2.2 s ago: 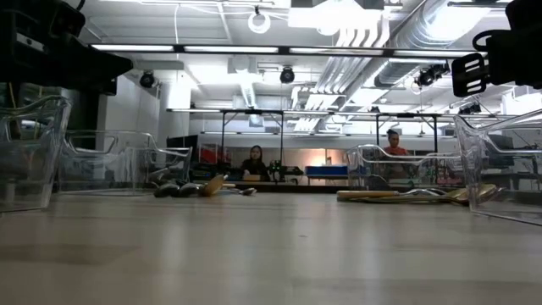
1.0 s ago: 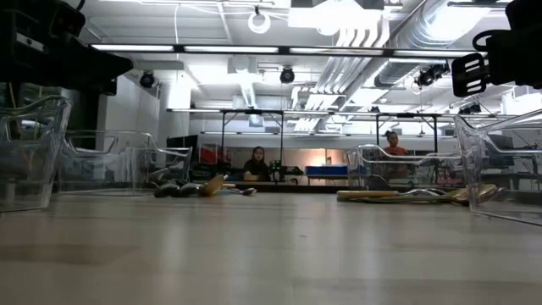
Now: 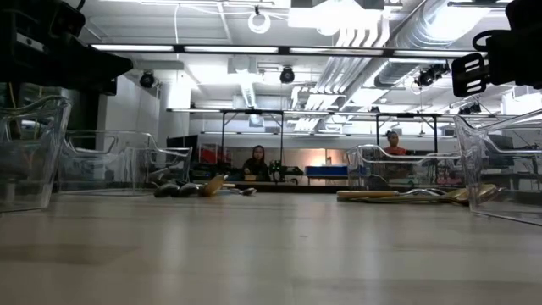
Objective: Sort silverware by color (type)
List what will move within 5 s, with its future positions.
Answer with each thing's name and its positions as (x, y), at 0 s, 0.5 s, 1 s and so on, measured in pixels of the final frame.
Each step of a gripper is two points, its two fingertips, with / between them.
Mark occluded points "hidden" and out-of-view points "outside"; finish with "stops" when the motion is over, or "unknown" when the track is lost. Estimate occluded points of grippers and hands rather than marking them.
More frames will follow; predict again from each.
silver spoon with wooden handle: (394, 195) (394, 195) (394, 195) (394, 195) (394, 195) (394, 195) (394, 195) (394, 195) (394, 195) (397, 191) (402, 186)
robot's left gripper: (131, 66)/(131, 66) (131, 66)/(131, 66) (131, 66)/(131, 66) (131, 65)/(131, 65) (131, 65)/(131, 65) (143, 24)/(142, 24) (181, 46)/(180, 42) (189, 57)/(188, 52) stops
robot's right gripper: (492, 45)/(492, 45) (492, 45)/(492, 45) (492, 45)/(492, 45) outside (417, 66)/(417, 66) (417, 56)/(417, 56) (400, 64)/(400, 69) (369, 115)/(366, 115) (351, 173)/(350, 169) (346, 199)/(345, 193) (343, 197)/(343, 196)

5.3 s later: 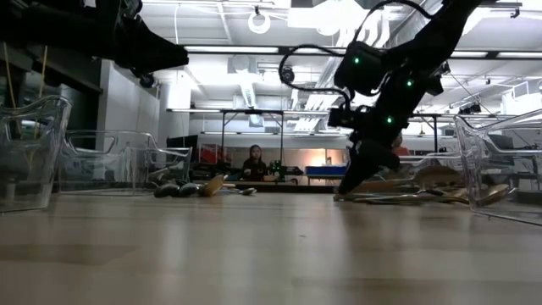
silver spoon with wooden handle: (405, 182) (358, 121) (313, 71) (274, 49) (253, 48) (246, 52) (239, 56) (217, 56) (188, 53) (184, 64) (152, 111)
robot's left gripper: (189, 60)/(188, 55) (189, 60)/(188, 55) (203, 46)/(202, 39) (233, 40)/(232, 31) (255, 42)/(254, 27) (260, 40)/(261, 33) (257, 47)/(257, 46) (205, 50)/(205, 49) (195, 52)/(195, 51) (187, 68)/(187, 67) (146, 116)/(147, 116)
robot's right gripper: (340, 188)/(340, 188) (313, 101)/(313, 101) (270, 9)/(270, 10) outside outside outside outside (302, 41)/(305, 47) (338, 50)/(338, 58) (337, 60)/(337, 67) (337, 61)/(338, 70)

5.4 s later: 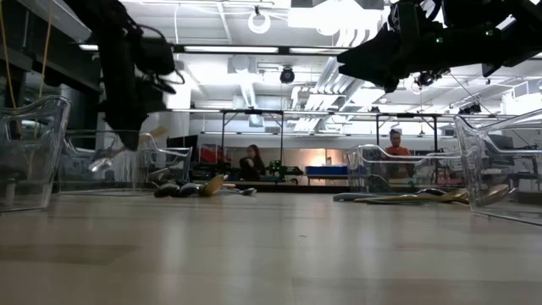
silver spoon with wooden handle: (127, 149) (116, 169) (108, 180) (110, 183) (111, 186) stops
robot's left gripper: (129, 150)/(130, 150) (119, 170)/(120, 171) (110, 183)/(113, 184) (114, 170)/(122, 172) (164, 101)/(173, 96) (217, 64)/(220, 54) (221, 48)/(221, 38) (221, 50)/(222, 41) (232, 77)/(241, 75) (219, 148)/(231, 151) (220, 163)/(233, 166)

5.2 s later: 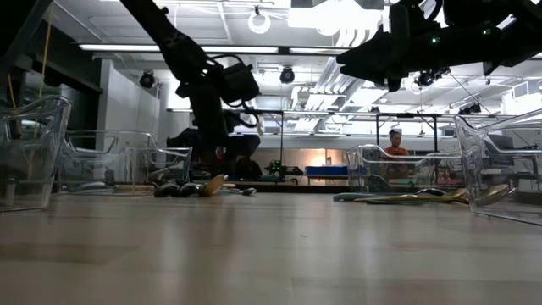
silver spoon with wooden handle: (112, 187) (105, 187) (100, 187) stops
silver spoon with wooden handle: (206, 187) (206, 187) (206, 187) (206, 187) (209, 184) (211, 169) (216, 121) (220, 73) (224, 62) (228, 61) (238, 62)
robot's left gripper: (219, 169)/(231, 172) (215, 179)/(228, 183) (215, 180)/(228, 183) (219, 180)/(225, 182) (222, 181)/(223, 182) (228, 165)/(229, 165) (240, 97)/(241, 97) (242, 53)/(243, 52) (220, 34)/(220, 33) (222, 33)/(222, 31) (256, 41)/(255, 39)
robot's right gripper: (337, 61)/(339, 70) (337, 61)/(339, 69) (337, 61)/(339, 69) (337, 61)/(339, 69) (337, 61)/(339, 69) (337, 61)/(339, 69) (337, 61)/(339, 70) (336, 58)/(338, 67) (328, 43)/(328, 52) (290, 28)/(291, 38) (268, 28)/(269, 40)

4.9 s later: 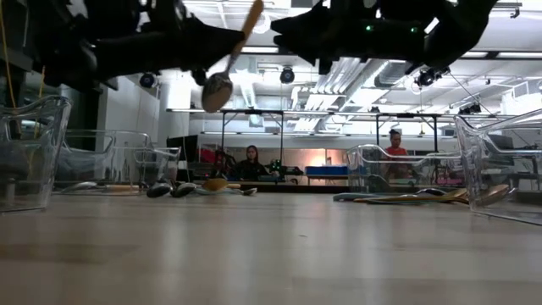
silver spoon with wooden handle: (100, 187) (100, 187) (100, 187) (100, 187) (100, 187) (100, 187) (100, 187) (91, 183) (90, 186) (83, 186) (83, 186)
silver spoon with wooden handle: (231, 60) (235, 60) (218, 53) (213, 59) (189, 84) (153, 122) (116, 159) (108, 173) (108, 170) (100, 186) (100, 186)
robot's left gripper: (248, 40)/(247, 39) (263, 41)/(263, 40) (230, 28)/(230, 26) (222, 30)/(221, 29) (201, 79)/(202, 80) (146, 122)/(147, 122) (134, 160)/(135, 161) (131, 173)/(132, 174) (132, 168)/(135, 169) (132, 157)/(140, 160) (188, 84)/(194, 82)
robot's right gripper: (270, 28)/(272, 39) (268, 28)/(270, 40) (281, 32)/(282, 42) (285, 32)/(285, 42) (285, 32)/(285, 43) (284, 39)/(285, 50) stops

